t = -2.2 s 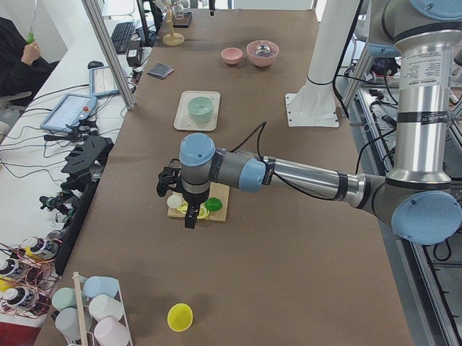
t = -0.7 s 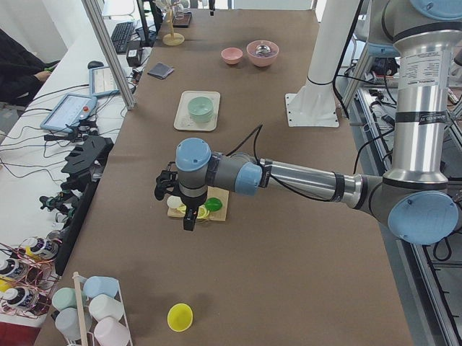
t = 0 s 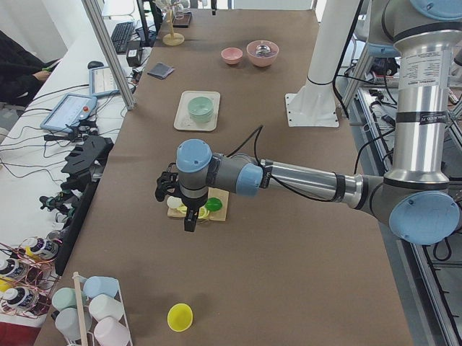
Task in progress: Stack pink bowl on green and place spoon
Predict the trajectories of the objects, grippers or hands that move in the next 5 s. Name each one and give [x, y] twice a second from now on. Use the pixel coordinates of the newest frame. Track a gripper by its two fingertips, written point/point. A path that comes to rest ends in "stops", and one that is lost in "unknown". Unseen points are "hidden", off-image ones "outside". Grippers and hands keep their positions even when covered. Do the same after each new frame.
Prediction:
robot's left gripper: [192, 228]/[198, 204] [191, 228]/[197, 204] [191, 228]/[197, 204] [192, 230]/[198, 206] [191, 228]/[197, 204] [185, 218]/[193, 195] [176, 210]/[186, 188] [175, 210]/[184, 187] [175, 209]/[183, 186] [171, 205]/[180, 183] [170, 204]/[180, 181]
robot's right gripper: [215, 16]/[217, 11] [216, 16]/[217, 11] [215, 16]/[216, 11] [216, 16]/[217, 12] [216, 16]/[217, 12] [215, 16]/[215, 11] [211, 28]/[210, 23] [220, 43]/[218, 39] [231, 49]/[229, 45] [233, 52]/[231, 49] [232, 52]/[232, 51]

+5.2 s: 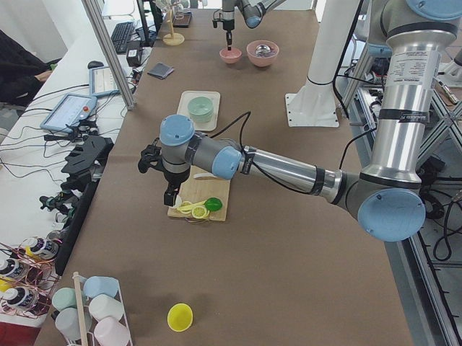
small pink bowl: [230, 55] [215, 54] [206, 55] [198, 56] [195, 58] [194, 60] [194, 60] [194, 61] [194, 63] [194, 71] [194, 81]
white spoon: [212, 174] [212, 174] [212, 174] [212, 174] [212, 174] [212, 174] [212, 174] [211, 170] [210, 162] [209, 157] [207, 155]
robot's left gripper: [172, 203]/[181, 181] [167, 195]/[175, 174] [180, 172]/[183, 152] [194, 169]/[194, 152] [200, 179]/[200, 164] [204, 181]/[204, 168] [205, 179]/[205, 172] [206, 177]/[206, 174] [207, 168]/[207, 165] [201, 155]/[201, 152] [200, 154]/[200, 151]
robot's right gripper: [231, 51]/[231, 51] [218, 50]/[219, 50] [206, 51]/[206, 51] [201, 51]/[202, 51] [200, 57]/[200, 56] [200, 57]/[200, 57] [200, 57]/[200, 57] [200, 57]/[200, 57] [199, 57]/[200, 57] [195, 67]/[195, 67] [193, 79]/[194, 79]

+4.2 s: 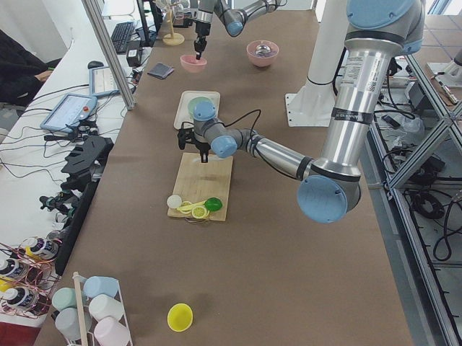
small pink bowl: [193, 63] [194, 74] [194, 85] [195, 93] [196, 96] [198, 98] [199, 99] [200, 102] stops
white spoon: [210, 159] [208, 157] [206, 155] [205, 154] [205, 154] [205, 155] [204, 155] [204, 155] [200, 142] [191, 117] [185, 98]
robot's left gripper: [204, 162]/[204, 159] [200, 154]/[200, 151] [200, 155]/[200, 152] [200, 155]/[200, 152] [200, 156]/[200, 153] [200, 156]/[200, 153] [199, 156]/[199, 153] [199, 157]/[199, 154] [198, 155]/[198, 152] [189, 122]/[189, 119] [177, 99]/[177, 96]
robot's right gripper: [199, 60]/[199, 60] [193, 71]/[193, 70] [196, 83]/[196, 83] [202, 90]/[203, 90] [203, 92]/[203, 92] [204, 95]/[205, 94] [205, 95]/[205, 95] [205, 96]/[206, 95] [201, 93]/[206, 90] [200, 84]/[207, 82] [203, 74]/[208, 72]

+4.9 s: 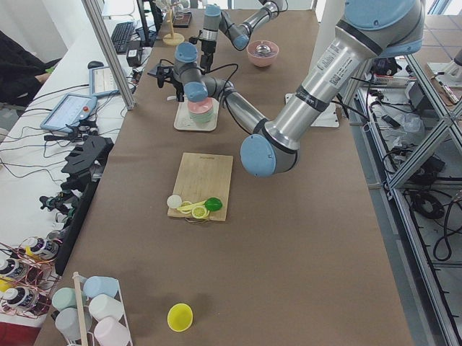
white spoon: [184, 97] [188, 99] [192, 101] [195, 104] [193, 107] hidden hidden [193, 107] stops
robot's left gripper: [179, 101]/[179, 98] [178, 99]/[178, 96] [185, 99]/[185, 96] [187, 101]/[187, 89] [180, 107]/[182, 90] [153, 145]/[163, 132] [152, 184]/[165, 169] [161, 196]/[173, 179] [164, 205]/[176, 187] [169, 230]/[180, 210] [168, 225]/[176, 201]
robot's right gripper: [203, 76]/[208, 73] [202, 71]/[206, 68] [201, 70]/[206, 68] [200, 68]/[205, 65] [198, 52]/[202, 50] [199, 34]/[201, 30] [209, 19]/[209, 12] [216, 11]/[217, 3] stops

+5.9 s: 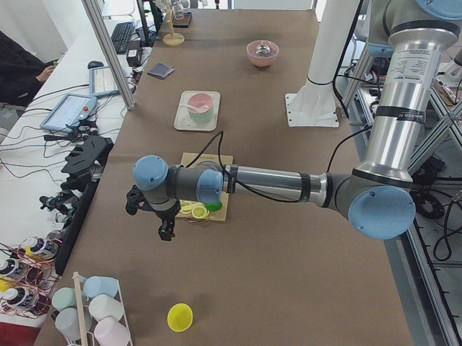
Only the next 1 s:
robot's left gripper: [172, 235]/[178, 210] [177, 240]/[183, 215] [181, 245]/[187, 220]

